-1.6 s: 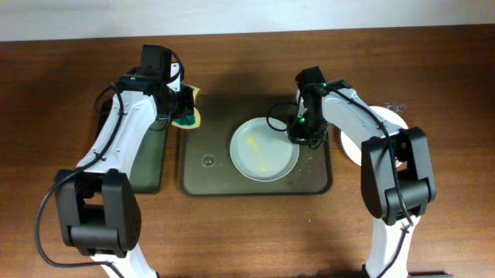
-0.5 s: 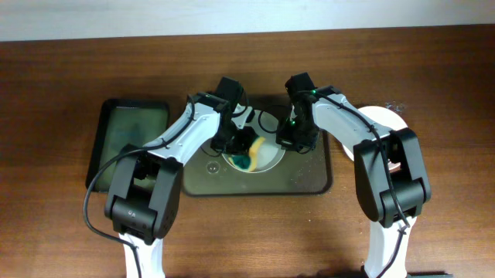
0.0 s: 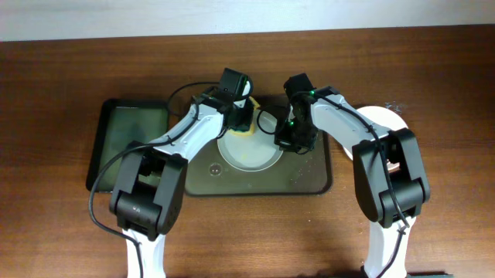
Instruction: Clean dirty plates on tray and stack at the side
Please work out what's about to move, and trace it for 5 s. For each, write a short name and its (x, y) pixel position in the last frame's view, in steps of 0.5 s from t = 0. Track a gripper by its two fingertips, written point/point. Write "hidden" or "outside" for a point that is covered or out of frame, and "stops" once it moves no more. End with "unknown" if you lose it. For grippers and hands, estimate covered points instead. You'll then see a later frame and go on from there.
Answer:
pale blue plate: (251, 141) (250, 138) (249, 135) (247, 137) (246, 140) (248, 135) (249, 135) (247, 141) (244, 149) (244, 157) (244, 158)
green and yellow sponge: (244, 118) (243, 127) (241, 136) (241, 147) (240, 146) (233, 128) (235, 117) (243, 115) (249, 120) (249, 127) (244, 131)
robot's left gripper: (240, 116)/(240, 116) (246, 164)/(246, 164) (244, 148)/(244, 148) (239, 156)/(239, 156) (241, 143)/(241, 143) (231, 127)/(231, 127) (229, 114)/(229, 114) (252, 116)/(252, 116) (252, 130)/(252, 130) (245, 129)/(245, 129) (251, 136)/(251, 136)
robot's right gripper: (282, 149)/(282, 149) (278, 150)/(279, 150) (277, 148)/(277, 148) (274, 149)/(275, 149) (274, 149)/(274, 149) (274, 156)/(275, 156) (275, 155)/(275, 155) (278, 157)/(278, 157) (278, 160)/(279, 160) stops

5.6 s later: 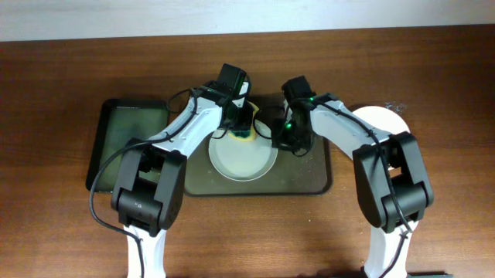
pale blue plate: (243, 149) (241, 152) (245, 137) (246, 134) (246, 136) (253, 132) (274, 117) (294, 103) (300, 100) (312, 120) (351, 131)
green and yellow sponge: (244, 122) (238, 154) (235, 128) (227, 117) (218, 114) (213, 112) (215, 112) (217, 112) (217, 112) (217, 112) (184, 105)
robot's left gripper: (242, 123)/(242, 123) (234, 159)/(234, 159) (238, 127)/(238, 127) (213, 107)/(213, 107) (209, 108)/(209, 108) (209, 108)/(209, 108) (214, 109)/(214, 109) (217, 109)/(217, 109) (217, 108)/(217, 108) (217, 108)/(217, 108) (211, 109)/(211, 109)
robot's right gripper: (274, 145)/(278, 146) (272, 147)/(273, 147) (277, 144)/(277, 144) (276, 144)/(276, 144) (275, 144)/(277, 145) (281, 148)/(281, 149) (321, 125)/(321, 125) (327, 115)/(328, 115) (327, 108)/(327, 108) (346, 121)/(346, 121) (411, 152)/(412, 153)

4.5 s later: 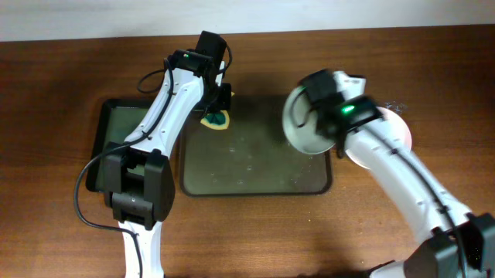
pale blue plate: (312, 120) (351, 131) (376, 137) stops
green and yellow sponge: (217, 112) (184, 105) (143, 109) (129, 129) (127, 141) stops
robot's left gripper: (217, 108)/(217, 108) (211, 109)/(211, 109) (136, 102)/(136, 102) (119, 141)/(139, 140) (134, 76)/(173, 80) (147, 73)/(186, 78) (148, 73)/(186, 78) (148, 73)/(186, 78) (148, 73)/(186, 77) (149, 73)/(187, 78) (131, 65)/(187, 81)
robot's right gripper: (346, 121)/(346, 121) (411, 152)/(412, 153) (382, 124)/(414, 143) (361, 118)/(397, 132) (389, 125)/(435, 142) (407, 142)/(459, 157) (358, 154)/(404, 147) (347, 162)/(389, 156) (342, 169)/(382, 164) stops

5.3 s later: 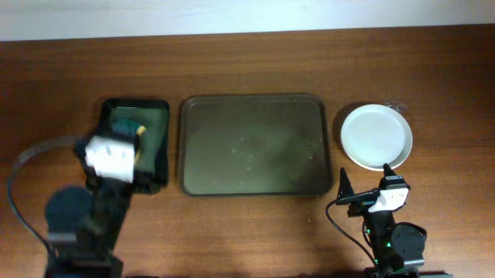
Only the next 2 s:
robot's left gripper: (112, 123)/(165, 135) (129, 169)/(173, 178) stops

